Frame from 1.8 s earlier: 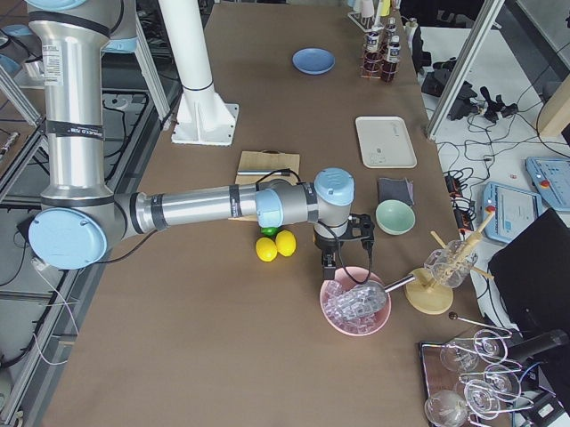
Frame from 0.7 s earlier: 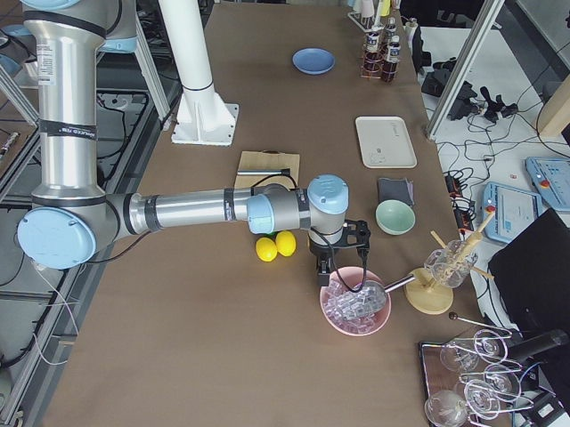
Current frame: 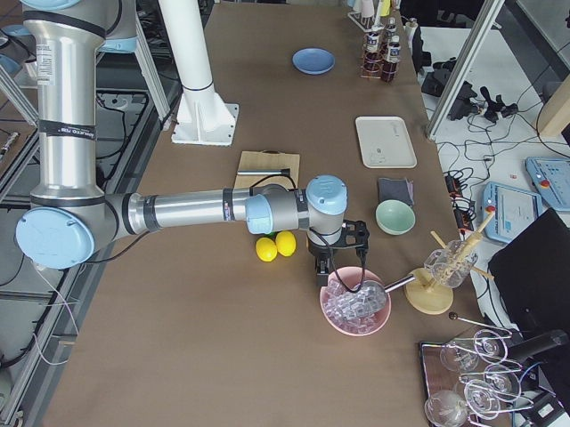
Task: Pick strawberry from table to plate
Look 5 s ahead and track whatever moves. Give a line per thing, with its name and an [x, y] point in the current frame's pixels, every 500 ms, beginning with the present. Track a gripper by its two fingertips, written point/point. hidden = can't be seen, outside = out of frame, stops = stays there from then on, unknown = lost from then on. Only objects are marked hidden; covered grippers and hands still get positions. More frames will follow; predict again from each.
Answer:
blue plate: [313, 61] [313, 61] [313, 61] [313, 61] [313, 61] [313, 61] [313, 61] [313, 61] [313, 63] [321, 75] [326, 89]
robot's left gripper: outside outside outside [315, 5]/[313, 12] [319, 24]/[317, 33] [317, 41]/[316, 47] [314, 50]/[313, 56] [313, 52]/[312, 56] [314, 55]/[314, 55] [325, 55]/[325, 55] [322, 79]/[322, 79]

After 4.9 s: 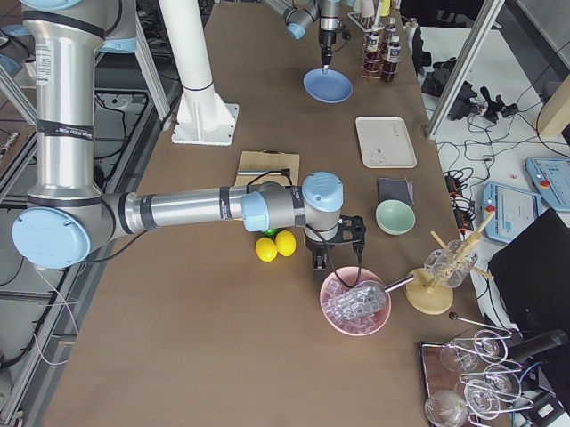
blue plate: [328, 85] [313, 114] [308, 120] [304, 122] stops
red strawberry: hidden hidden hidden hidden hidden hidden hidden [327, 196] [327, 196] [328, 190] [331, 180]
robot's left gripper: [323, 75]/[323, 75] [309, 102]/[309, 102] [300, 110]/[300, 111] [298, 112]/[298, 112] [304, 102]/[306, 106] [312, 86]/[316, 90] [311, 70]/[313, 75] [312, 56]/[312, 61] [310, 42]/[310, 47] stops
robot's right gripper: [319, 247]/[319, 276] [318, 248]/[318, 277] [317, 247]/[318, 276] [317, 247]/[317, 276] [319, 236]/[321, 264] [326, 208]/[328, 234] [328, 181]/[328, 202] [328, 177]/[329, 195] [326, 186]/[329, 202] [327, 190]/[328, 199] [331, 179]/[332, 185]

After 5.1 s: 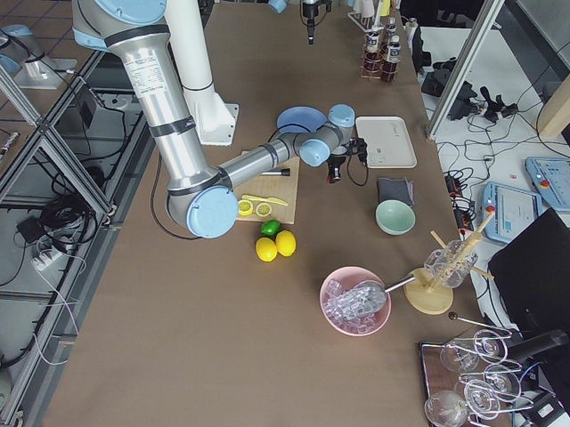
red strawberry: [331, 179] [319, 149] hidden hidden hidden [298, 125] stops
robot's left gripper: [310, 41]/[310, 46] [311, 41]/[310, 47] [313, 35]/[312, 41] [312, 28]/[311, 34] [312, 28]/[311, 33] [312, 28]/[311, 33] [311, 19]/[311, 24] [310, 1]/[308, 7] outside/[308, 1] stops
robot's right gripper: [331, 175]/[332, 181] [317, 141]/[317, 147] [296, 120]/[296, 125] [296, 119]/[295, 124] [299, 121]/[299, 126] [301, 118]/[300, 128] [312, 116]/[311, 132] [329, 154]/[334, 172] [330, 200]/[338, 224] [321, 239]/[332, 267] [319, 250]/[329, 280]

